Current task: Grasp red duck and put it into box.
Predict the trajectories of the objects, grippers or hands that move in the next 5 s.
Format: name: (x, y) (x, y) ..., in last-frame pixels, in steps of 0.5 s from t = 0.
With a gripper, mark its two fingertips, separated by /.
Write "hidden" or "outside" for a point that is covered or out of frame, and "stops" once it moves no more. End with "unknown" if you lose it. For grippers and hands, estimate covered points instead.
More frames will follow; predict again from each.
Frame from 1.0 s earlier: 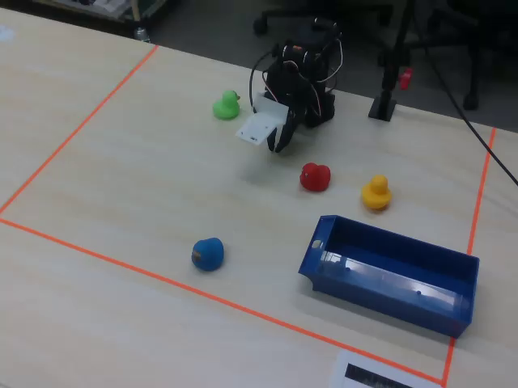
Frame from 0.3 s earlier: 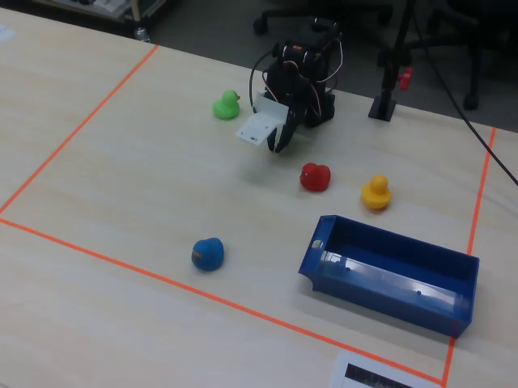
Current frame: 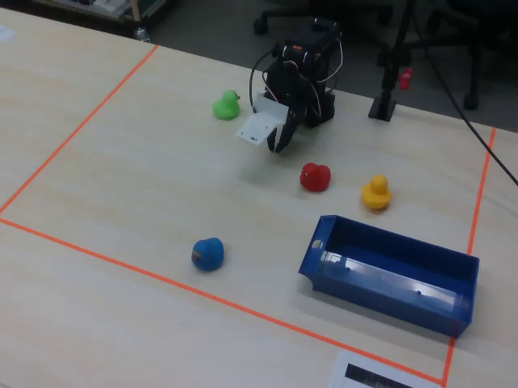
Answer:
red duck: (315, 177) (315, 177) (315, 177) (315, 177) (315, 177) (315, 177) (315, 177) (313, 176) (334, 173) (390, 171) (422, 207)
gripper: (274, 152)/(274, 152) (274, 152)/(274, 152) (274, 152)/(274, 152) (265, 148)/(278, 155) (290, 136)/(314, 145) (299, 160)/(325, 171) (299, 169)/(324, 180) (302, 176)/(318, 182) (304, 164)/(308, 166) (370, 162)/(376, 162) (420, 214)/(427, 214)

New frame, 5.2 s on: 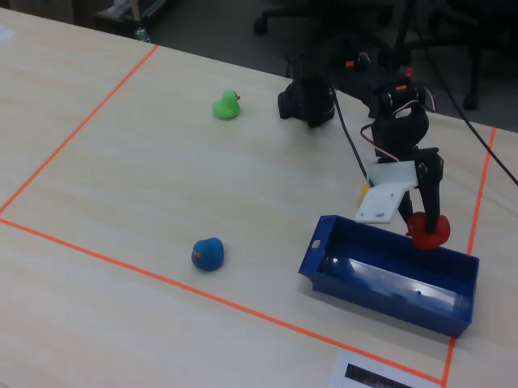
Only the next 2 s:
red duck: (428, 231) (404, 246) (381, 260) (359, 270) (350, 263)
gripper: (420, 234)/(427, 234) (380, 247)/(408, 252) (261, 151)/(261, 151) (274, 154)/(274, 154) (277, 154)/(278, 154)

